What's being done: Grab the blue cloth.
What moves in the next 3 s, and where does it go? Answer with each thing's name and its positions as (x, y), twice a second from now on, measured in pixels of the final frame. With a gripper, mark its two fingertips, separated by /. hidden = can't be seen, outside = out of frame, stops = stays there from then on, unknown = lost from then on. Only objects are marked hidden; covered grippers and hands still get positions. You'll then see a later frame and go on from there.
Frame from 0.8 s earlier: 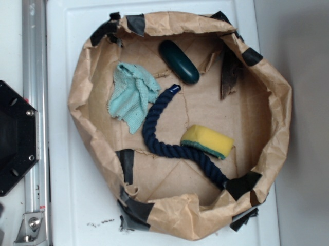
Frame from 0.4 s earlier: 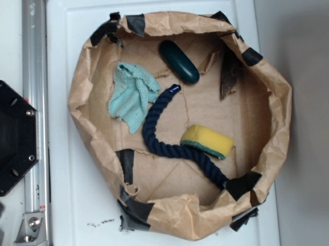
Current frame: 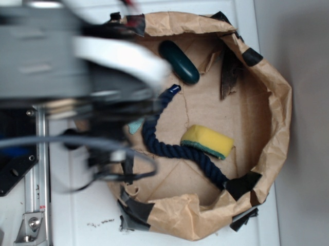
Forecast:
light blue cloth: (133, 95) (133, 95) (134, 94) (142, 87) (146, 85) (146, 85) (142, 87)
black robot gripper: (105, 143)/(111, 69) (108, 129)/(113, 68) (118, 113)/(126, 63) (140, 106)/(147, 60) (147, 104)/(154, 59) (150, 95)/(154, 74) (141, 93)/(145, 79)

